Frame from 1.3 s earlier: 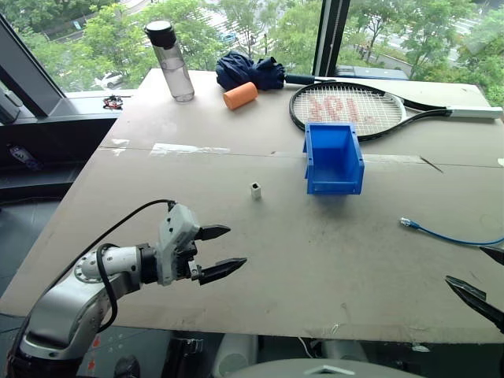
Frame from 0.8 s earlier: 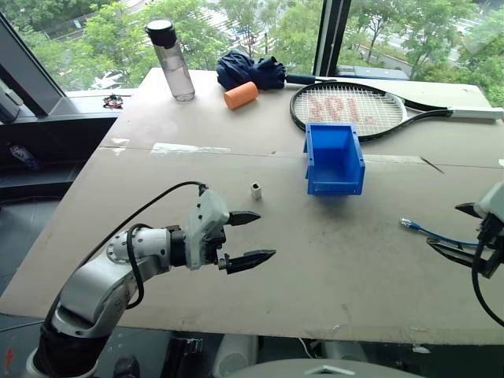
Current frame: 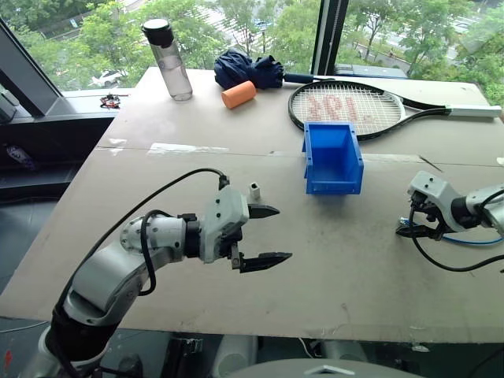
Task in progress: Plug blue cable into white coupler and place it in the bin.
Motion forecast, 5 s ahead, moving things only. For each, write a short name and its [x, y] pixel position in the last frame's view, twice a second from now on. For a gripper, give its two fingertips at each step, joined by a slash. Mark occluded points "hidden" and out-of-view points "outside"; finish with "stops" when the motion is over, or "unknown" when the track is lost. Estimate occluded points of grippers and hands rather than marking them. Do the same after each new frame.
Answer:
blue network cable: [463, 241] [385, 229] [355, 230] [348, 226] [347, 199] [357, 180] [364, 177] [368, 174] [375, 164] [373, 137] [322, 147]
white coupler: [256, 191] [253, 191] [260, 190] [256, 190] hidden hidden hidden hidden [258, 191] [269, 204] hidden
left gripper: [280, 212]/[292, 254] [271, 211]/[284, 250] [272, 207]/[285, 242] [292, 218]/[297, 235] [304, 213]/[305, 218] [310, 203]/[310, 207] [313, 203]/[313, 207] [271, 190]/[281, 203] [250, 183]/[262, 198] [280, 201]/[283, 209] [296, 220]/[300, 229]
right gripper: [410, 210]/[395, 232] [330, 214]/[327, 221] [322, 210]/[318, 236] [376, 242]/[356, 274] [351, 241]/[329, 260] [323, 206]/[314, 213] [315, 196]/[311, 199] [315, 196]/[312, 199] [317, 189]/[314, 192] [306, 178]/[302, 183] [284, 198]/[282, 205]

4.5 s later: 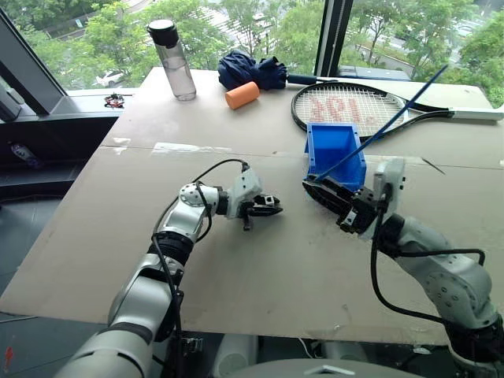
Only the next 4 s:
blue network cable: [373, 137] [322, 147] [316, 158] [305, 166] [291, 169] [282, 171] [282, 175] [346, 119] [362, 108]
white coupler: [269, 204] hidden hidden hidden hidden hidden hidden [317, 165] [326, 169]
left gripper: [280, 201]/[283, 209] [296, 220]/[300, 229] [296, 225]/[300, 234] [295, 229]/[299, 238] [295, 230]/[299, 239] [295, 232]/[299, 240] [295, 235]/[299, 244] [275, 212]/[284, 229] [263, 180]/[279, 203]
right gripper: [306, 178]/[302, 183] [284, 198]/[282, 205] [285, 208]/[282, 215] [284, 215]/[281, 223] [283, 218]/[280, 227] [282, 220]/[280, 230] [282, 223]/[279, 232] [305, 177]/[302, 184] [327, 141]/[324, 146]

